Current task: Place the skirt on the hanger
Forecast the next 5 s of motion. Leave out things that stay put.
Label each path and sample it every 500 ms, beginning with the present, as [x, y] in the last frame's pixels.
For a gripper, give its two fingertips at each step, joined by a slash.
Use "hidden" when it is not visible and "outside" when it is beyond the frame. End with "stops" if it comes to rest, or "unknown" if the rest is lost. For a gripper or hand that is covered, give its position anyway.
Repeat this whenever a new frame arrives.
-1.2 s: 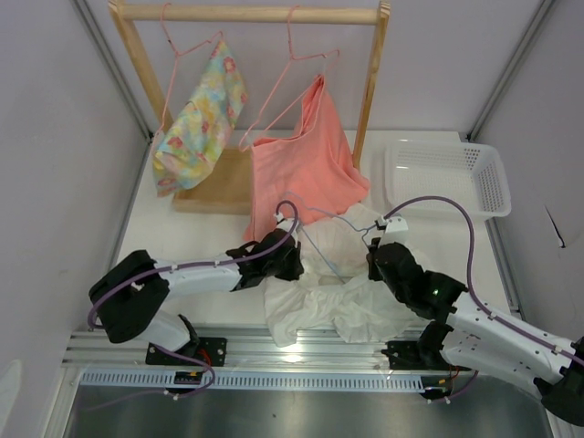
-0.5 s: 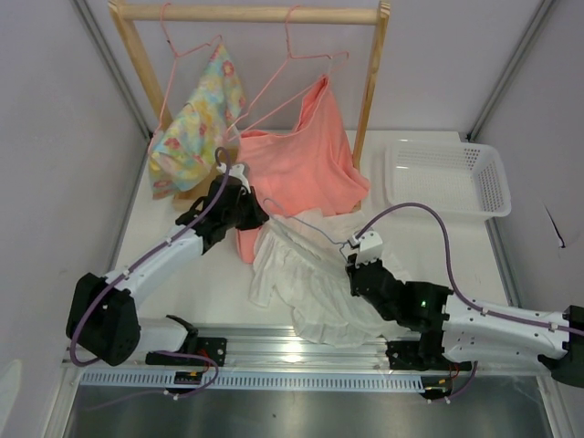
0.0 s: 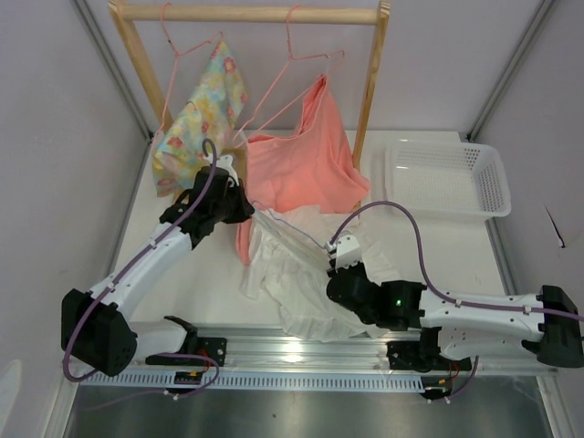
white ruffled skirt: [315, 272] [307, 271] [303, 272] [308, 276] [310, 278] [309, 278] [307, 278] [307, 278] [308, 282] [288, 265] [258, 240]
blue wire hanger: [294, 239] [285, 239] [280, 241] [290, 246] [297, 246] [297, 241] [297, 240] [298, 240] [304, 245] [282, 224] [250, 193]
robot's left gripper: [251, 209]/[251, 209] [238, 207]/[238, 207] [237, 203]/[237, 203] [274, 222]/[274, 222] [294, 240]/[296, 241] [298, 218]/[308, 229] [310, 216]/[316, 231] [323, 219]/[326, 234] [333, 229]/[333, 229] [321, 219]/[321, 219] [265, 181]/[265, 181]
robot's right gripper: [337, 269]/[338, 269] [329, 271]/[329, 270] [323, 268]/[323, 267] [332, 262]/[332, 262] [341, 249]/[341, 249] [332, 248]/[333, 248] [332, 249]/[333, 248] [334, 249]/[335, 249] [339, 247]/[339, 247] [340, 236]/[368, 226] [373, 202]/[406, 202]

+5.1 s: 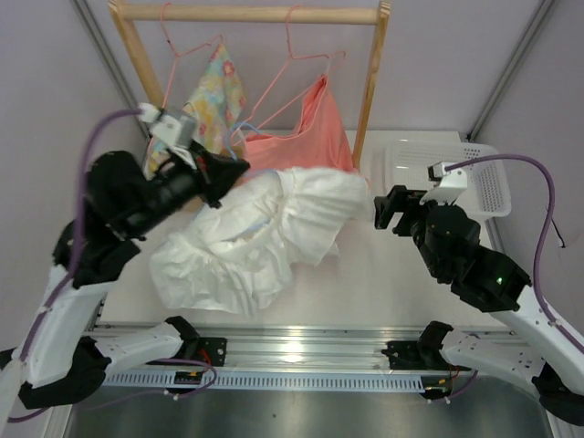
white ruffled skirt: [255, 237] [194, 187] [146, 160] [193, 173] [203, 168] [194, 154] [211, 132] [221, 129] [224, 108] [228, 102] [231, 108]
blue wire hanger: [246, 190] [143, 158] [104, 115] [181, 115] [198, 107] [188, 92] [205, 81] [219, 86] [217, 61] [219, 58] [224, 67]
robot's left gripper: [247, 163]/[247, 163] [106, 121]/[106, 121] [48, 78]/[48, 78] [185, 70]/[185, 70] [194, 65]/[194, 65] [182, 62]/[182, 62] [197, 48]/[197, 48] [223, 62]/[223, 62] [195, 19]/[195, 19] [227, 28]/[227, 28] [214, 62]/[235, 61]
robot's right gripper: [376, 198]/[409, 198] [359, 182]/[392, 182] [357, 191]/[388, 190] [356, 194]/[386, 193] [360, 197]/[391, 196] [358, 198]/[388, 197] [354, 200]/[384, 198] stops

